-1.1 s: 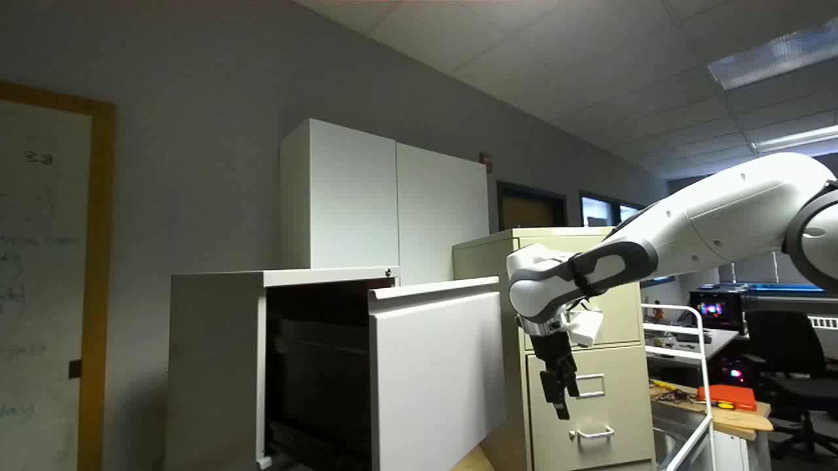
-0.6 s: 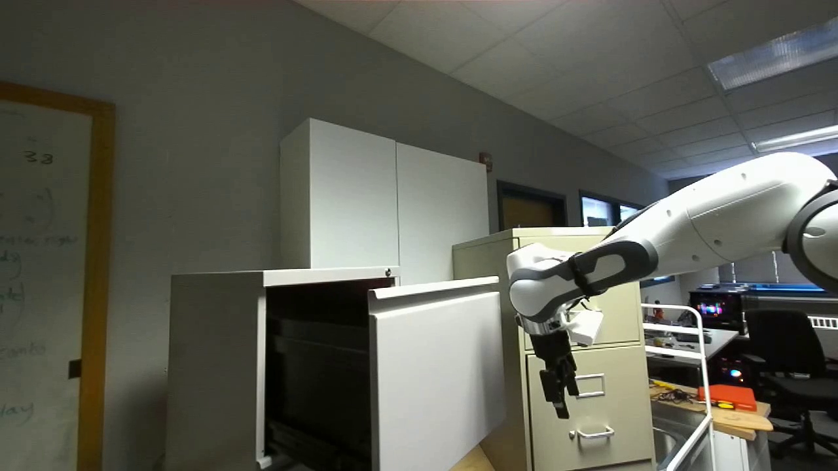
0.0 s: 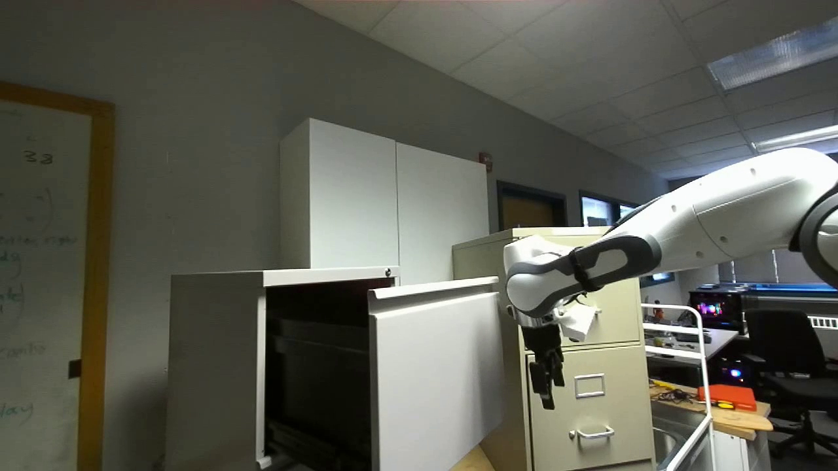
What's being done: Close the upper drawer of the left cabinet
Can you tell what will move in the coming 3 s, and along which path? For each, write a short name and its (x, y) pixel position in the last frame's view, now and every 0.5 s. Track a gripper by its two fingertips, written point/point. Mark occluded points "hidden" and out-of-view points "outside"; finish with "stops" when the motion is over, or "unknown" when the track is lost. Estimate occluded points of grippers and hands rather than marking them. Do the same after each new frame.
light gray cabinet drawer: (389, 379) (389, 379) (385, 379) (375, 378) (365, 374) (352, 371) (340, 368)
gripper: (560, 385)/(551, 406) (529, 368)/(522, 379) (504, 366)/(504, 366) (484, 359)/(484, 359) (449, 343)/(449, 343) (414, 339)/(414, 339) (390, 343)/(390, 343)

